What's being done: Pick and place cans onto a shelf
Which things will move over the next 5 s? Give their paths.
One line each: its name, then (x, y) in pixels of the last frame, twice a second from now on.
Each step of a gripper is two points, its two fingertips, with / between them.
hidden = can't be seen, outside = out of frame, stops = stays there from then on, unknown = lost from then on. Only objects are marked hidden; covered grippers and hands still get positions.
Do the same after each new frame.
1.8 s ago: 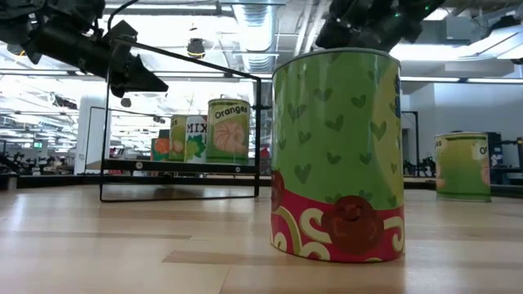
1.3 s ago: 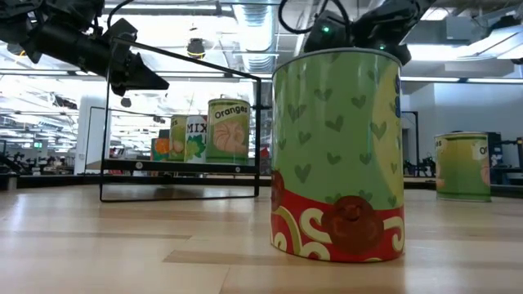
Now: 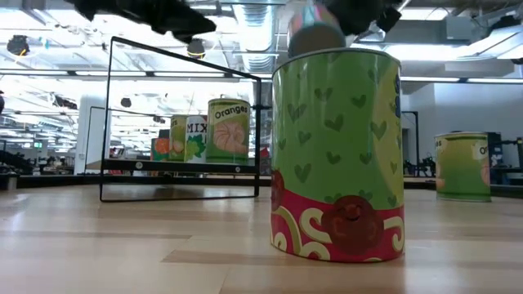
small teal and pink can: (315, 32) (309, 3) (308, 3) (301, 12) (293, 23) (294, 29) (299, 37) (266, 38) (224, 37) (168, 49) (131, 93)
robot's left gripper: (214, 28)/(213, 26) (256, 12)/(245, 6) (283, 5)/(274, 1) outside (278, 4)/(269, 2) (274, 10)/(273, 10) (278, 23)/(278, 23) (277, 27)/(277, 27) (251, 16)/(251, 16) (158, 32)/(158, 32) (138, 80)/(138, 80)
robot's right gripper: (328, 7)/(327, 8) outside outside outside outside outside outside outside/(307, 3) (336, 39)/(336, 39) (325, 66)/(325, 66) (319, 75)/(318, 75)

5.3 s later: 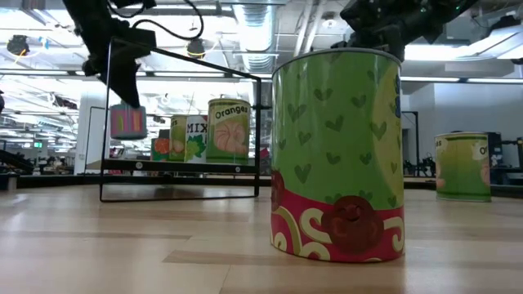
small teal and pink can: (128, 122) (131, 134) (133, 144) (137, 147) stops
robot's left gripper: (135, 106)/(135, 106) (137, 123)/(137, 123) (139, 130)/(139, 130) (144, 135)/(144, 135) (148, 134)/(150, 134) (147, 121)/(151, 121) (150, 88)/(150, 88) (181, 48)/(181, 48) (181, 43)/(181, 43) stops
robot's right gripper: (319, 75)/(318, 75) (319, 75)/(318, 75) (319, 75)/(318, 75) (319, 75)/(318, 75) (319, 74)/(318, 75) (319, 75)/(318, 75) (310, 62)/(310, 62) (315, 61)/(315, 61) (373, 81)/(372, 82) (421, 99)/(417, 102) (486, 62)/(473, 76)

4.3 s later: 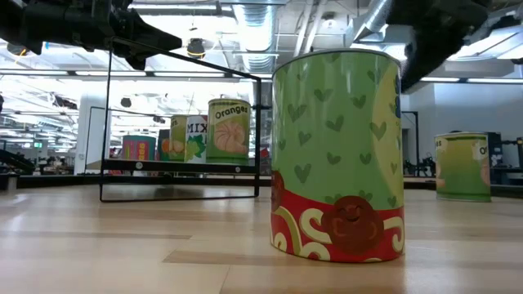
green pears can: hidden hidden hidden hidden hidden hidden hidden (374, 42) (286, 87) (255, 115) (244, 136)
robot's right gripper: (400, 90)/(397, 93) (438, 82)/(429, 92) outside outside outside outside outside (431, 46)/(431, 46) (307, 80)/(307, 80) (275, 101)/(275, 102) (266, 95)/(268, 103)

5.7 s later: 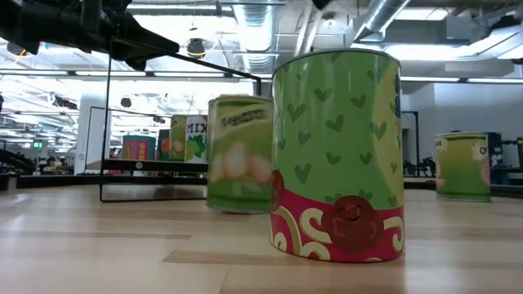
green pears can: (243, 154) (244, 154) (240, 154) (238, 155) (238, 156) (238, 156) (240, 155) (239, 111) (237, 56) (235, 1) (160, 13)
robot's left gripper: (178, 47)/(178, 47) (180, 6)/(180, 6) outside (219, 19)/(219, 19) (241, 88)/(231, 90) (236, 93)/(227, 96) (237, 109)/(228, 112) (237, 113)/(236, 113) (241, 63)/(241, 63) outside outside
robot's right gripper: outside (289, 14)/(288, 15) (318, 30)/(317, 30) (329, 22)/(328, 23) (331, 22)/(330, 23) (331, 21)/(330, 22) (331, 18)/(330, 19) (331, 14)/(330, 15) (331, 16)/(331, 17) stops

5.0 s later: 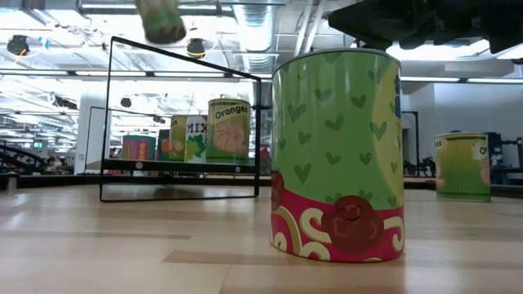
green pears can: (160, 13) (135, 100) (147, 126) (150, 136) stops
green and red spaghetti and meatballs can: (337, 154) (337, 154) (337, 154) (337, 154) (337, 154) (337, 154) (337, 154) (337, 154) (337, 154) (320, 156) (289, 158)
robot's left gripper: outside (133, 69)/(133, 69) (147, 99)/(147, 99) (152, 113)/(152, 113) (154, 113)/(154, 113) (158, 105)/(158, 106) (159, 70)/(159, 71) (166, 30)/(166, 30) (166, 14)/(166, 14) stops
robot's right gripper: (334, 18)/(334, 19) (334, 15)/(333, 16) (334, 14)/(333, 14) (334, 13)/(333, 14) (334, 14)/(333, 15) (334, 14)/(333, 15) (334, 16)/(334, 17) outside outside/(360, 15) (368, 89)/(341, 97) (296, 71)/(295, 72)

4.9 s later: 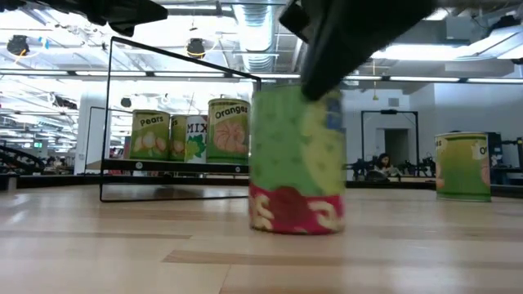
green and red spaghetti and meatballs can: (297, 159) (258, 151) (219, 142) (195, 134) (184, 158) (189, 158) (189, 158) (189, 158) (192, 158) (195, 157) (189, 106)
robot's left gripper: (167, 13)/(166, 13) (167, 13)/(167, 13) (165, 10)/(165, 10) (165, 10)/(165, 10) (165, 10)/(165, 10) outside outside (164, 31)/(140, 27) (177, 100)/(146, 107) (170, 120)/(156, 123) (178, 18)/(177, 18)
robot's right gripper: (322, 96)/(318, 97) (204, 31)/(204, 32) (206, 76)/(205, 77) (213, 79)/(209, 82) (225, 32)/(212, 46) (285, 25)/(283, 26) outside outside outside stops

